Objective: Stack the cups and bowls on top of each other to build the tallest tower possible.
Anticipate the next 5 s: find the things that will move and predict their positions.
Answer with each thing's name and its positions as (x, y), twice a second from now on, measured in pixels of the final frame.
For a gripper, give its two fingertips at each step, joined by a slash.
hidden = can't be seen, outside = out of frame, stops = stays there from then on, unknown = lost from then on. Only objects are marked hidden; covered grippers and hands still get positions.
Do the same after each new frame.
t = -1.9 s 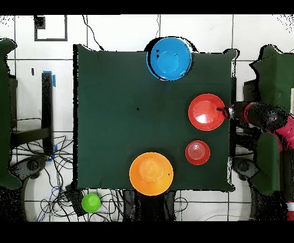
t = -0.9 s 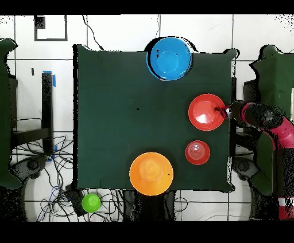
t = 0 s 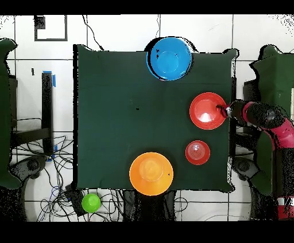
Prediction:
large red bowl: (208, 110) (208, 111) (209, 118) (212, 123) (215, 126) (215, 125) (207, 116) (197, 102) (190, 89) (186, 77) (187, 70)
gripper: (219, 105)/(219, 105) (220, 106)/(220, 106) (221, 110)/(221, 110) (223, 113)/(223, 113) (225, 115)/(225, 115) (227, 115)/(227, 115) (219, 102)/(219, 102) (207, 88)/(207, 88) (201, 71)/(201, 71) (197, 59)/(197, 59) (199, 54)/(199, 54)

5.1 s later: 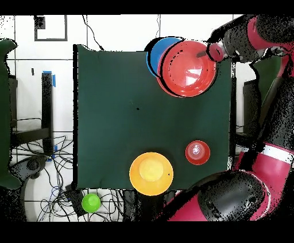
large red bowl: (187, 69) (190, 67) (187, 65) (180, 63) (175, 61) (171, 58) (164, 52) (159, 47) (161, 42) (165, 40) (166, 39)
gripper: (200, 54)/(200, 54) (203, 53)/(203, 53) (198, 50)/(198, 50) (190, 49)/(190, 49) (188, 49)/(188, 49) (184, 44)/(184, 44) (177, 38)/(177, 38) (172, 33)/(172, 33) (175, 28)/(175, 28) (180, 24)/(180, 24) (180, 25)/(180, 25)

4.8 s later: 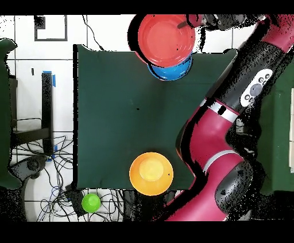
large red bowl: (166, 39) (165, 40) (166, 42) (168, 41) (170, 41) stops
gripper: (181, 24)/(181, 24) (179, 26)/(179, 26) (179, 30)/(179, 30) (181, 30)/(181, 30) (183, 29)/(183, 29) (186, 31)/(186, 31) stops

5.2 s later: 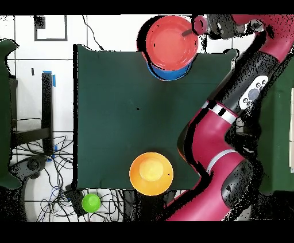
large red bowl: (171, 43) (169, 50) stops
gripper: (185, 33)/(186, 32) (182, 33)/(189, 32) (182, 33)/(189, 32) (182, 33)/(189, 31) (181, 31)/(189, 29) (183, 31)/(191, 29) (185, 32)/(192, 29) (188, 28)/(189, 28) stops

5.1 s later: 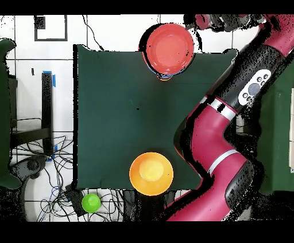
large red bowl: (169, 49) (169, 49) (169, 49) (169, 49) (169, 49) (169, 49) (169, 49) (169, 49) (169, 49) (169, 49) (177, 61)
gripper: (189, 26)/(189, 26) (188, 24)/(188, 24) (188, 22)/(188, 22) (191, 27)/(191, 27) (193, 31)/(193, 31) (191, 35)/(198, 29) (192, 37)/(199, 31) (190, 38)/(197, 32) (183, 41)/(190, 35) (184, 46)/(191, 41) (191, 45)/(191, 45)

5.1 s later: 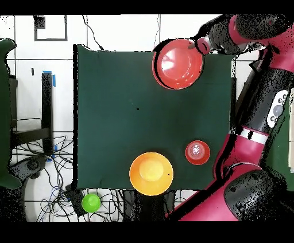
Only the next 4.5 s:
large red bowl: (179, 64) (176, 63) (174, 63) (172, 64) (173, 64) (174, 64) (180, 66) (176, 64) stops
gripper: (191, 46)/(191, 46) (191, 47)/(191, 47) (189, 48)/(189, 48) (187, 49)/(187, 49) (188, 49)/(188, 49) (188, 49)/(188, 49) (183, 54)/(190, 49) stops

